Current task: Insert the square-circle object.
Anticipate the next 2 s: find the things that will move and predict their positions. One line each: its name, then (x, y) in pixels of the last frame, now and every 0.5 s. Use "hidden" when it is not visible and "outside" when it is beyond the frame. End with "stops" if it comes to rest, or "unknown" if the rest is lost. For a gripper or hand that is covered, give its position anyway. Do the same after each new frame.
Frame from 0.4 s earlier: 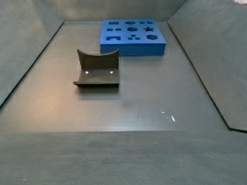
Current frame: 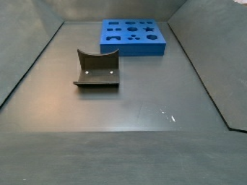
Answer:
red two-pronged peg: hidden (146, 2) (146, 5) (147, 9) (149, 10)

